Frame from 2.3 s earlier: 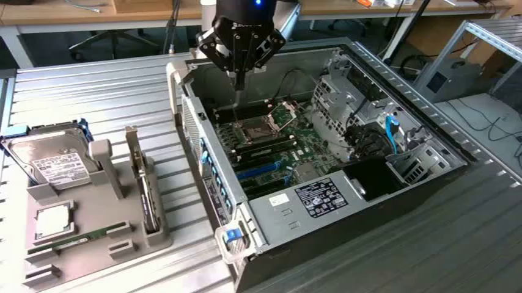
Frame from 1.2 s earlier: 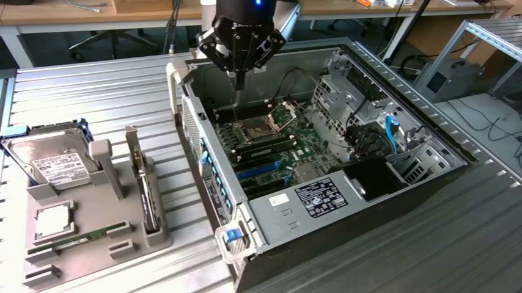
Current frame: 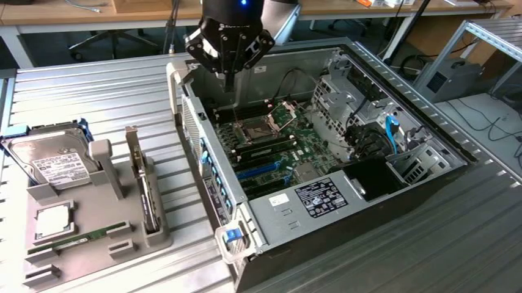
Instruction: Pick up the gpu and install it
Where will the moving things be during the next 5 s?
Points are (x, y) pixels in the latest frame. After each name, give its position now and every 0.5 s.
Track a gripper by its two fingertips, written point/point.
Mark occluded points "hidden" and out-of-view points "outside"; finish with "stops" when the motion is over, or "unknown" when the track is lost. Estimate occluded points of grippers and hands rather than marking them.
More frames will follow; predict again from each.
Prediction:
gripper: (229, 88)/(228, 88) (222, 89)/(222, 89) (215, 90)/(215, 90) (206, 92)/(205, 92) (197, 93)/(197, 93) (182, 95)/(182, 96) (168, 98)/(168, 98) (157, 100)/(157, 100) (149, 101)/(148, 101) (138, 103)/(138, 103) (133, 104)/(133, 104)

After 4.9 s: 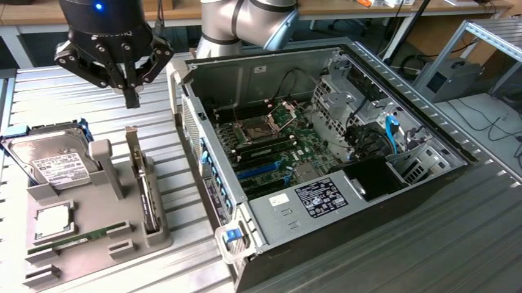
gripper: (134, 104)/(134, 104) (130, 104)/(130, 104) (129, 105)/(129, 105) (128, 105)/(127, 105) (127, 105)/(127, 105) (127, 108)/(126, 108) (126, 112)/(126, 112) (126, 118)/(126, 118) (125, 126)/(125, 126) (125, 132)/(124, 132) (124, 136)/(123, 136)

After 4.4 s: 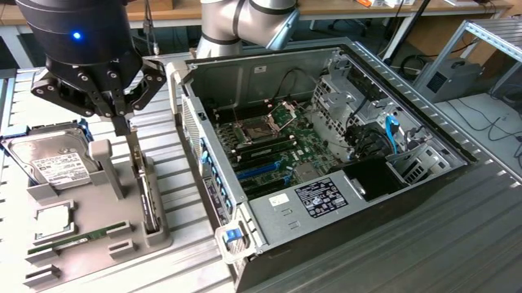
gripper: (125, 130)/(124, 130) (124, 136)/(123, 136) (124, 136)/(123, 136) (124, 136)/(123, 136) (124, 136)/(123, 136) (135, 134)/(111, 138) (137, 134)/(110, 139) (138, 137)/(111, 142) stops

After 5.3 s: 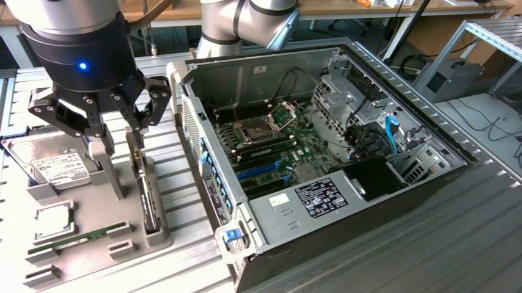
gripper: (140, 144)/(114, 148) (141, 148)/(115, 152) (142, 151)/(117, 156) (143, 155)/(118, 160) (144, 158)/(119, 163) (145, 161)/(121, 166) (145, 161)/(121, 166) (146, 162)/(122, 167) (146, 165)/(122, 169) (147, 167)/(124, 172) (148, 170)/(125, 175)

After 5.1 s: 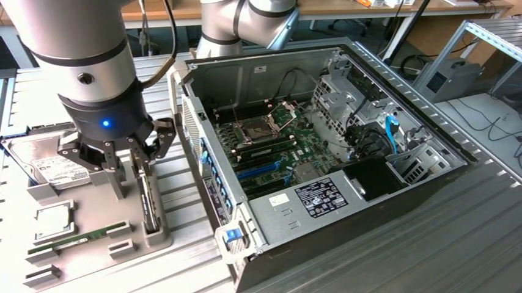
gripper: (148, 171)/(125, 176) (149, 175)/(127, 179) (150, 177)/(128, 182) (151, 179)/(128, 184) (151, 181)/(129, 186) (152, 184)/(130, 189) (152, 185)/(131, 189) (154, 185)/(132, 190) (154, 186)/(133, 191) stops

